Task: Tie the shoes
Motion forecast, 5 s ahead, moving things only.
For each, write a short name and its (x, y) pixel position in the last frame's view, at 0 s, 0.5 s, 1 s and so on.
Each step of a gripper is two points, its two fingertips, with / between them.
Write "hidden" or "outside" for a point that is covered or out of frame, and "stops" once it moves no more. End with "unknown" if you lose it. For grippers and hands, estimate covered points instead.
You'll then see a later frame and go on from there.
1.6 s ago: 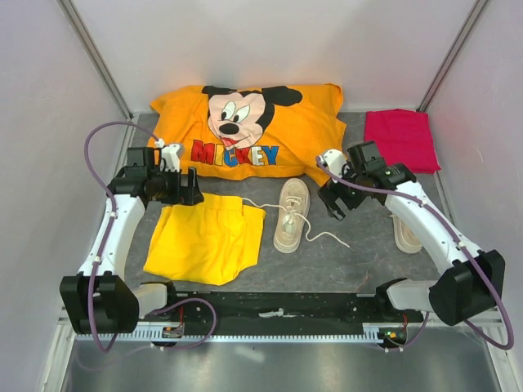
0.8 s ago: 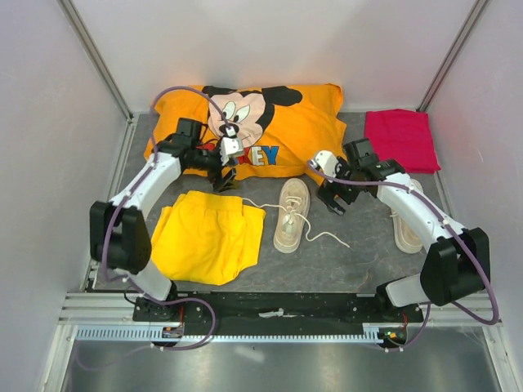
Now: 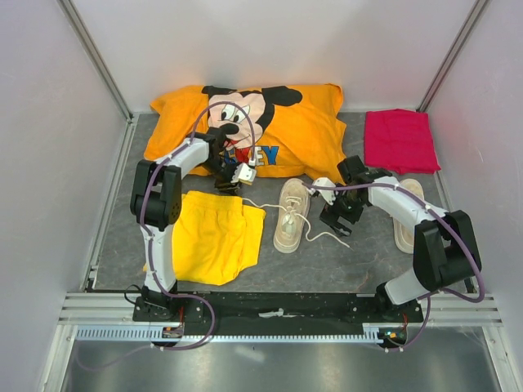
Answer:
robot's left gripper: (241, 189)/(238, 196) (237, 198)/(236, 199) (241, 186)/(241, 186) (237, 192)/(237, 192) (237, 198)/(237, 198) (240, 225)/(240, 225) (247, 230)/(247, 230) (272, 179)/(272, 179) (268, 157)/(268, 157) (263, 154)/(263, 154) (258, 155)/(258, 155)
robot's right gripper: (338, 235)/(348, 214) (339, 240)/(348, 220) (339, 241)/(346, 224) (342, 237)/(342, 237) (315, 170)/(315, 170) (248, 181)/(248, 181) (239, 201)/(242, 187) (280, 161)/(291, 145) (261, 200)/(264, 184) (253, 202)/(254, 200) (244, 210)/(248, 204)

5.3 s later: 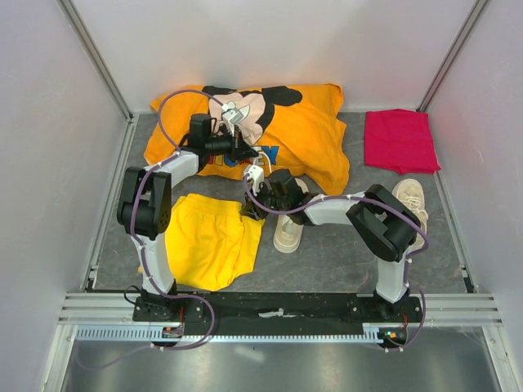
robot's left gripper: (258, 154)/(258, 154) (258, 160)/(258, 160) (245, 181)/(245, 181) (219, 209)/(219, 209) (233, 207)/(233, 214) (268, 181)/(270, 188) (272, 193)/(273, 194) (280, 203)/(280, 203) (286, 201)/(286, 201) (291, 202)/(291, 202) (294, 203)/(294, 204)
robot's right gripper: (241, 212)/(244, 208) (250, 198)/(250, 198) (283, 178)/(283, 178) (295, 201)/(295, 201) (300, 204)/(300, 204) (302, 206)/(302, 206) (302, 204)/(302, 204) (302, 203)/(302, 203) (301, 203)/(301, 203) (300, 200)/(300, 200) (298, 198)/(298, 198)

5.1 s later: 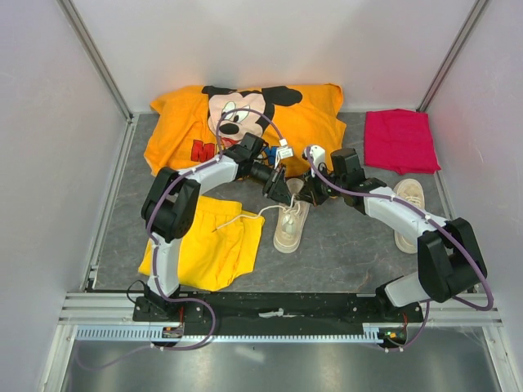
robot's left gripper: (294, 204)/(294, 205) (294, 206)/(294, 208) (293, 204)/(294, 207) (291, 201)/(291, 201) (289, 199)/(289, 199) (289, 198)/(289, 198) (288, 196)/(288, 196) (287, 194)/(287, 194) (277, 194)/(277, 194) (253, 184)/(253, 184) (242, 182)/(242, 182)
robot's right gripper: (298, 196)/(298, 196) (297, 197)/(297, 197) (297, 198)/(297, 198) (294, 203)/(303, 194) (273, 216)/(275, 203) (262, 224)/(260, 204) (262, 221)/(257, 203) (261, 199)/(261, 199) (299, 209)/(299, 209) (318, 217)/(318, 217) (317, 226)/(318, 222)

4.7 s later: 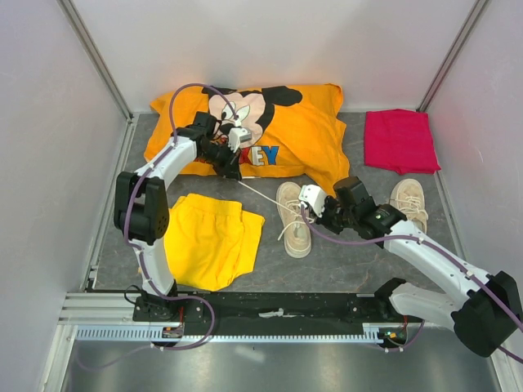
robot's left gripper: (242, 179)/(242, 179) (245, 183)/(245, 183) (250, 188)/(250, 188) (251, 188)/(251, 188) (245, 184)/(245, 184) (236, 184)/(236, 184) (240, 194)/(240, 194) (237, 180)/(241, 189) (265, 192)/(263, 205) (278, 203)/(276, 209) (279, 202)/(278, 208)
robot's right gripper: (319, 219)/(319, 219) (314, 235)/(317, 209) (282, 242)/(273, 222) (276, 229)/(276, 229) (332, 186)/(332, 186) (357, 221)/(357, 221) (354, 220)/(355, 218) (342, 197)/(357, 177) (326, 181)/(341, 157) (332, 214)/(343, 192) (331, 229)/(339, 208)

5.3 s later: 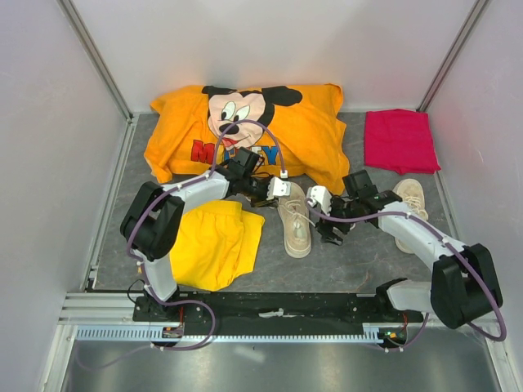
robot's left gripper: (278, 202)/(278, 206) (279, 207)/(279, 210) (278, 208)/(278, 208) (286, 202)/(286, 202) (292, 199)/(292, 199) (292, 202)/(292, 202) (292, 204)/(292, 204) (290, 208)/(290, 208) (292, 205)/(292, 205) (292, 204)/(292, 204) (287, 199)/(287, 208)
robot's right gripper: (321, 240)/(326, 218) (310, 242)/(313, 221) (307, 242)/(311, 220) (329, 232)/(336, 214) (331, 235)/(336, 224) (336, 226)/(336, 226) (306, 168)/(306, 168) (278, 188)/(284, 177) (293, 196)/(297, 188) (292, 203)/(295, 199) (293, 201)/(293, 201)

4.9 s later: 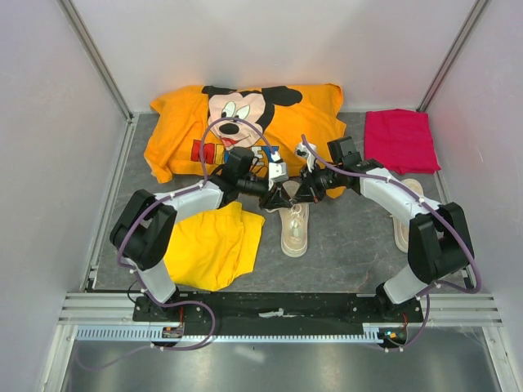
robot's left gripper: (292, 201)/(292, 206) (268, 183)/(268, 192) (272, 198)/(270, 207) (276, 205)/(273, 213) (271, 205)/(271, 205) (268, 212)/(268, 212) (293, 220)/(293, 220) (294, 223)/(294, 223) (293, 219)/(293, 219) (288, 217)/(288, 217) (288, 218)/(288, 218)
robot's right gripper: (293, 201)/(293, 201) (291, 203)/(291, 203) (292, 206)/(292, 206) (293, 207)/(293, 207) (294, 206)/(294, 206) (292, 198)/(292, 198) (290, 196)/(290, 196) (281, 202)/(281, 202) (287, 198)/(294, 192) (294, 197)/(294, 197) (283, 196)/(285, 195)

